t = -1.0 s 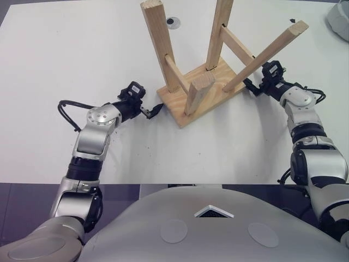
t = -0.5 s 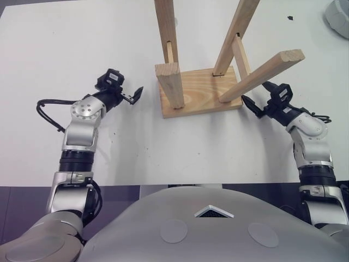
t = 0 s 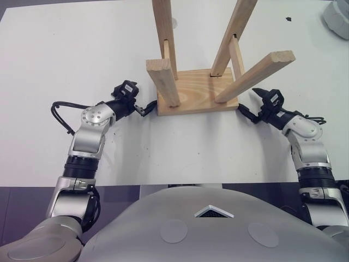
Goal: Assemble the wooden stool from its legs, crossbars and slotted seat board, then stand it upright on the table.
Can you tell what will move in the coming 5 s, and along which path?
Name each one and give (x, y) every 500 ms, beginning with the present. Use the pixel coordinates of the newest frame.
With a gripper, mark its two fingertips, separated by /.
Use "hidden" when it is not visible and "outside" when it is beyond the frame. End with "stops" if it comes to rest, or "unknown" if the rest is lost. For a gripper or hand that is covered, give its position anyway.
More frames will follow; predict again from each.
wooden stool: (205, 64) (202, 66) (204, 65) (204, 62) (202, 60) (201, 59) (201, 59) (203, 53) (209, 28) (198, 35) (191, 38)
left gripper: (157, 101)/(137, 82) (150, 106)/(130, 87) (154, 107)/(136, 88) (148, 104)/(130, 82) (147, 97)/(130, 76) (149, 92)/(134, 74) (160, 101)/(155, 85) (160, 78)/(157, 70) (146, 0)/(139, 0) (134, 1)/(131, 1) (116, 5)/(102, 6)
right gripper: (237, 105)/(252, 89) (236, 108)/(251, 93) (239, 110)/(253, 93) (252, 107)/(266, 86) (258, 95)/(275, 76) (258, 87)/(275, 70) (240, 99)/(249, 84) (248, 84)/(252, 76) (294, 8)/(290, 12) (269, 2)/(268, 2) (289, 11)/(299, 12)

